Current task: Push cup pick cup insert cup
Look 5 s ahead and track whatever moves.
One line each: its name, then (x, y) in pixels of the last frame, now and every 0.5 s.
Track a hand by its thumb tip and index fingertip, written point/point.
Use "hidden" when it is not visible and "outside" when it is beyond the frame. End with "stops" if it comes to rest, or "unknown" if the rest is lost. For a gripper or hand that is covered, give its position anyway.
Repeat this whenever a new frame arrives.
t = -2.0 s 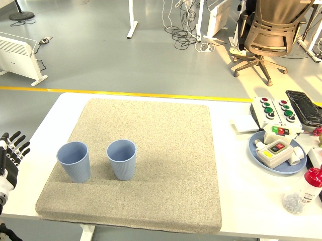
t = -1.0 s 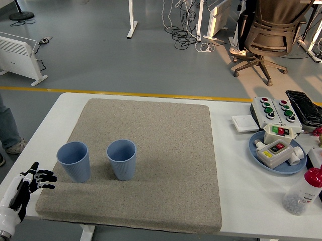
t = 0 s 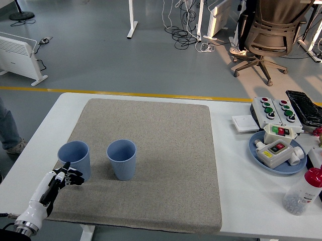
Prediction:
blue ribbed plastic cup: (75, 161) (77, 159) (79, 157) (79, 155) (80, 152) (82, 146) (84, 141) (85, 136) (86, 133) (85, 131) (85, 130)
white and black robot hand: (68, 163)/(82, 174) (75, 161)/(87, 173) (81, 162)/(92, 174) (81, 160)/(92, 172) (82, 156)/(93, 168) (85, 149)/(96, 160) (88, 143)/(99, 154) (88, 137)/(98, 148) (93, 133)/(102, 145) (92, 133)/(101, 144) (91, 131)/(99, 143)

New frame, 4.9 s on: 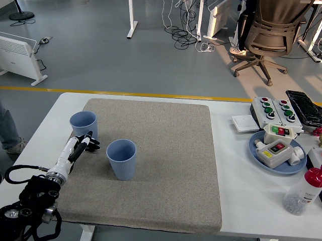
blue ribbed plastic cup: (122, 159) (122, 159) (122, 159) (122, 159) (122, 159) (122, 159) (122, 159) (123, 159) (123, 152) (106, 113) (88, 98)
white and black robot hand: (91, 132)/(99, 143) (91, 130)/(100, 141) (86, 128)/(96, 140) (62, 120)/(74, 132) (107, 115)/(104, 102) (133, 161)/(139, 127) (127, 171)/(140, 137) (123, 170)/(136, 144) (122, 163)/(136, 136) (107, 124)/(119, 96) (90, 108)/(98, 80)

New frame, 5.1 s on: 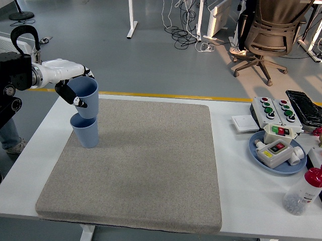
blue ribbed plastic cup: (85, 97) (81, 103) (80, 107) (81, 110) (83, 117) (84, 125) stops
white and black robot hand: (87, 106)/(94, 78) (83, 112)/(90, 85) (83, 115)/(89, 88) (83, 117)/(90, 91) (85, 117)/(90, 88) (75, 92)/(80, 68) (44, 35)/(54, 36) (19, 57)/(34, 58) (8, 103)/(23, 101) (10, 109)/(25, 108) (10, 110)/(25, 109)

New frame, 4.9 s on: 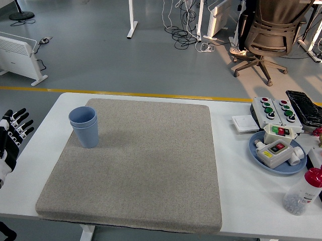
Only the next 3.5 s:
white and black robot hand: (11, 110)/(25, 109) (8, 109)/(23, 108) (6, 109)/(21, 108) stops

